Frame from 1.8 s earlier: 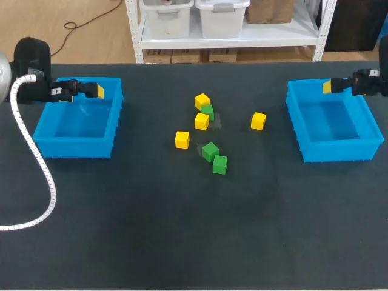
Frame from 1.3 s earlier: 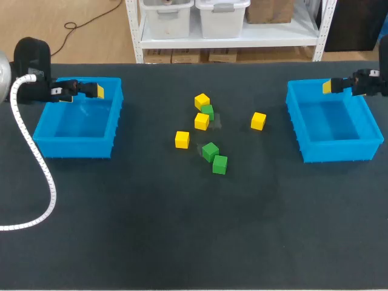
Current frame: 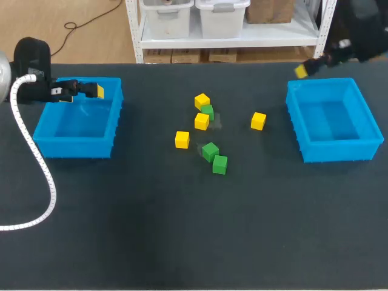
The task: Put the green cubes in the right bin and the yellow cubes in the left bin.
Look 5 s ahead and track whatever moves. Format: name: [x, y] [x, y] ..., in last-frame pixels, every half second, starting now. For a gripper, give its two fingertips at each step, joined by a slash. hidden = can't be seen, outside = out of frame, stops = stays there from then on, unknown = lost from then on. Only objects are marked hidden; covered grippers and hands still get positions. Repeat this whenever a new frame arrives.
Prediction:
green cube: [220, 165] [220, 165] [220, 165] [220, 165] [220, 165] [220, 165] [220, 165] [220, 165] [220, 165] [219, 164] [230, 130]
robot's right gripper: [299, 74]/[325, 64] [244, 113]/[262, 93] [230, 142]/[245, 121] [217, 166]/[232, 142] [218, 174]/[233, 150] [218, 172]/[231, 147] [208, 174]/[224, 148] [214, 171]/[233, 145] [218, 170]/[230, 155] [220, 166]/[227, 158] [225, 138]/[232, 130]

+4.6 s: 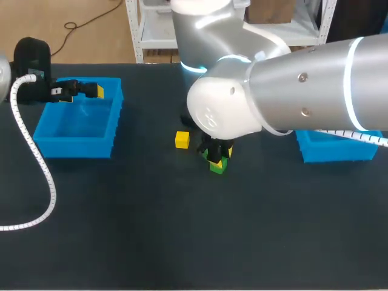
green cube: [219, 164] [233, 121] [299, 98] [343, 113] hidden hidden hidden hidden hidden hidden hidden
green cube: [209, 150] [209, 150] [209, 150] [209, 150] [209, 150] [209, 150] [209, 150] [209, 150] [209, 150] [213, 145] [233, 122]
robot's right gripper: [220, 165]/[227, 158] [231, 125]/[240, 117] [294, 100]/[307, 95] [337, 114]/[351, 115] [331, 108]/[352, 108] [265, 84]/[301, 73] [201, 131]/[228, 111] [205, 160]/[224, 139] [201, 158]/[220, 139] [200, 162]/[220, 143] [205, 156]/[214, 147]

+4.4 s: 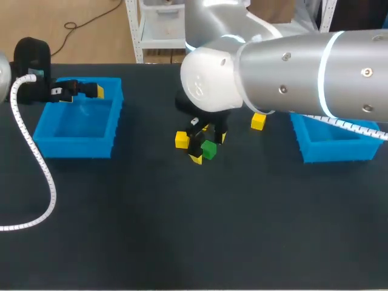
green cube: [209, 150] [229, 126] [249, 103] [272, 86] [315, 112] [325, 124] [314, 128] stops
robot's right gripper: [199, 162]/[219, 143] [203, 158]/[215, 146] [206, 135]/[214, 129] [272, 84]/[283, 80] [324, 110]/[337, 111] [319, 100]/[350, 106] [261, 71]/[296, 64] [210, 82]/[242, 74] [197, 99]/[228, 91] [192, 113]/[223, 105] [195, 117]/[225, 109]

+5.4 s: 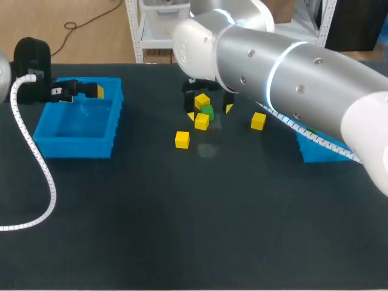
green cube: [207, 113] [207, 113] [207, 113] [227, 94] [246, 75] [281, 70] [320, 107] [326, 122] [313, 136] stops
robot's left gripper: [72, 99]/[100, 95] [72, 99]/[100, 95] [72, 99]/[100, 95] [72, 99]/[100, 95] [72, 99]/[100, 95] [72, 99]/[100, 95] [72, 99]/[100, 95] [72, 99]/[100, 95] [72, 99]/[100, 95] [74, 93]/[103, 99] [126, 113]/[155, 126]
robot's right gripper: [194, 119]/[225, 112] [197, 115]/[227, 110] [195, 113]/[223, 108] [203, 111]/[213, 109] [218, 91]/[229, 89] [278, 64]/[291, 65] [316, 110]/[330, 112] [322, 113]/[338, 118] [313, 102]/[350, 112] stops

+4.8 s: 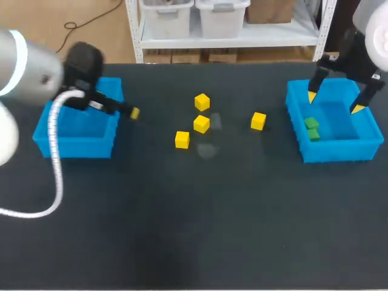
yellow cube: [182, 140] [182, 140] [182, 140] [182, 140] [181, 140] [161, 106] [101, 87] [80, 96] [70, 112] [66, 118] [66, 118]
robot's left gripper: [106, 101]/[134, 114] [139, 122]/[170, 134] [153, 128]/[186, 136] [159, 139]/[191, 149] [170, 141]/[188, 146] [161, 112]/[172, 115] [90, 85]/[103, 84] [83, 81]/[117, 81] [148, 106]/[182, 118] [178, 119]/[209, 133] [181, 119]/[204, 130]

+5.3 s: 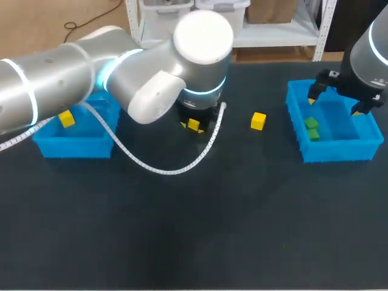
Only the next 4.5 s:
yellow cube: [193, 123] [140, 108] [86, 93] [81, 105] [87, 119] stops
robot's left gripper: [187, 125]/[197, 129] [151, 105]/[163, 107] [79, 92]/[92, 92] [65, 83]/[94, 85] [129, 80]/[162, 92] [161, 78]/[189, 93] [165, 87]/[192, 102] [178, 95]/[204, 111] [184, 93]/[208, 109] [194, 100]/[203, 106]

